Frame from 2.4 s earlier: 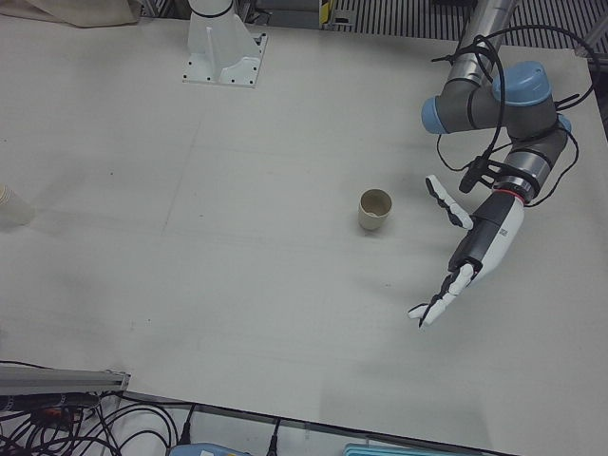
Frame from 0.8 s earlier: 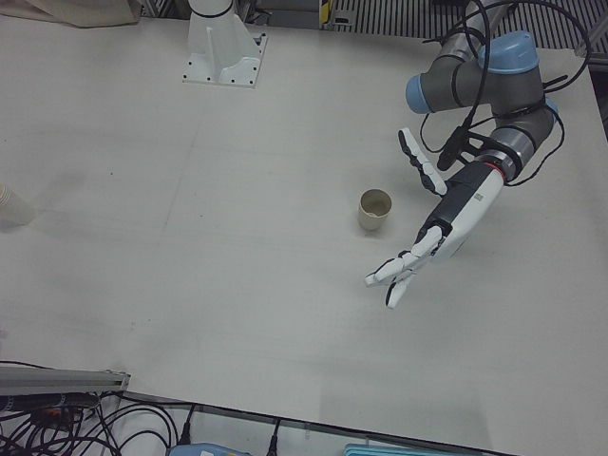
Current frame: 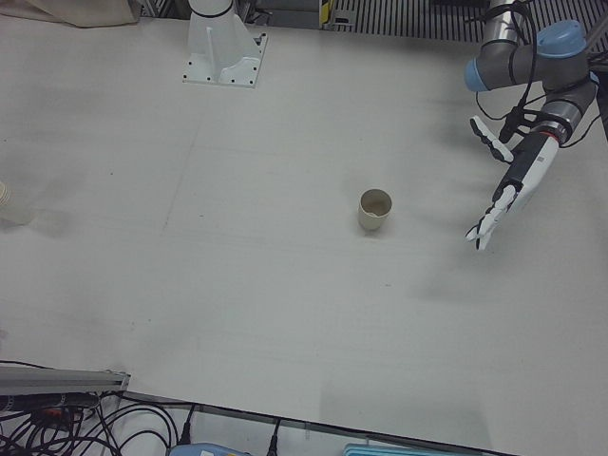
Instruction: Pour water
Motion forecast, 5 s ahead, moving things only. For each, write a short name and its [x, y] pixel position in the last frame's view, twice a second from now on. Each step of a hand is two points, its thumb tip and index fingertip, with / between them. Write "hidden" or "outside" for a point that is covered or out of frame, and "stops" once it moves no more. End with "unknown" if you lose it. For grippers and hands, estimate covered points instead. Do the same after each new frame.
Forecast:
right robot hand: [473, 118]/[467, 238] [475, 129]/[496, 224] [492, 135]/[521, 238] [508, 141]/[540, 256] [492, 149]/[530, 255] [471, 154]/[503, 249] [448, 156]/[467, 241] [424, 158]/[431, 232] [409, 162]/[416, 235] [397, 166]/[406, 240] [384, 170]/[396, 245]

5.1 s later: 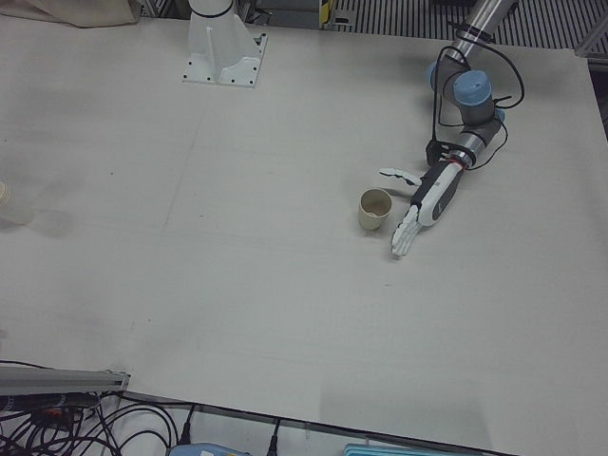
beige paper cup: [374, 209] [374, 209] [374, 209] [373, 208] [370, 206] [367, 205] [354, 204] [313, 205] [303, 206] stops
right robot hand: [380, 171]/[393, 246] [378, 177]/[393, 248] [374, 180]/[389, 248] [368, 181]/[380, 243] [361, 184]/[368, 231] [354, 187]/[357, 220] [338, 189]/[337, 211] [295, 187]/[294, 212] [285, 188]/[284, 213] stops

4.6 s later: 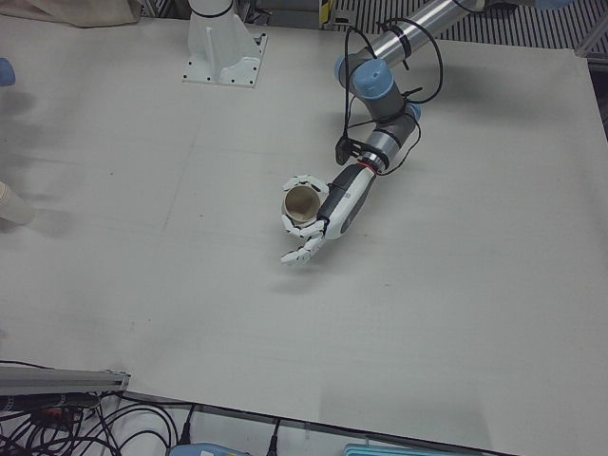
beige paper cup: [301, 208] [300, 208] [299, 208] [300, 209] [302, 210] [292, 207] [252, 204] [221, 198] [211, 189] [211, 186] [225, 195]
stack of paper cups: [9, 204] [9, 204] [9, 204] [9, 200] [8, 194] [0, 198] hidden hidden hidden [3, 76] hidden
right robot hand: [283, 189]/[282, 216] [282, 189]/[281, 216] [280, 189]/[280, 216] [281, 190]/[281, 216] [284, 191]/[283, 217] [273, 189]/[272, 215] [234, 185]/[232, 212] [204, 179]/[200, 207] [196, 169]/[189, 195] [195, 166]/[188, 192] [209, 174]/[203, 201]
left robot hand: outside outside [20, 180]/[0, 224] [25, 186]/[11, 218] [28, 191]/[22, 208] [8, 180]/[0, 205] outside outside outside [12, 101]/[0, 112] outside

